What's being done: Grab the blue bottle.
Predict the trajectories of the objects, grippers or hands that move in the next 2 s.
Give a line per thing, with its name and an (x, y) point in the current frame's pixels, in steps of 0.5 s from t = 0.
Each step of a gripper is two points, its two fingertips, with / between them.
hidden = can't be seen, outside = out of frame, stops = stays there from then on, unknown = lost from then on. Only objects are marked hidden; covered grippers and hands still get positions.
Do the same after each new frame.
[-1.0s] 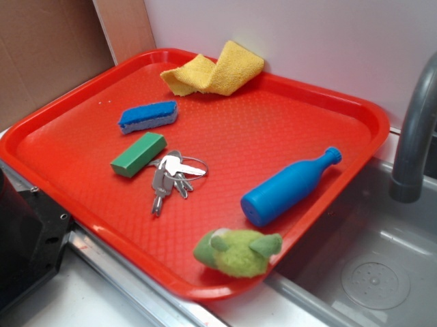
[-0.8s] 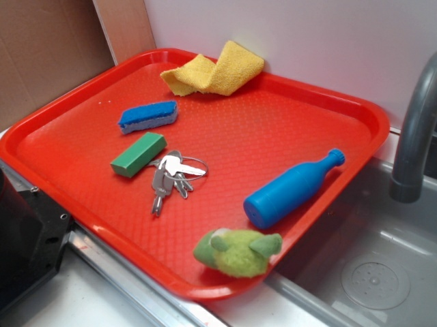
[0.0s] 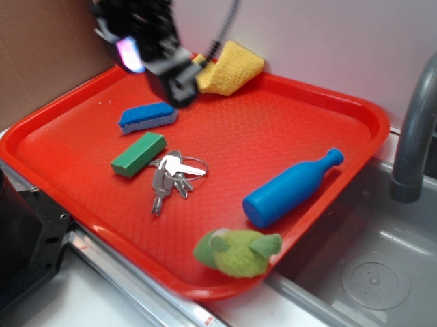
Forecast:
blue bottle: (290, 189) (288, 188) (287, 187) (291, 179) (226, 129)
robot's right gripper: (150, 74)/(185, 98) (229, 157)/(266, 184) (253, 185)/(293, 211) (275, 179)/(315, 207) (208, 122)/(239, 140)

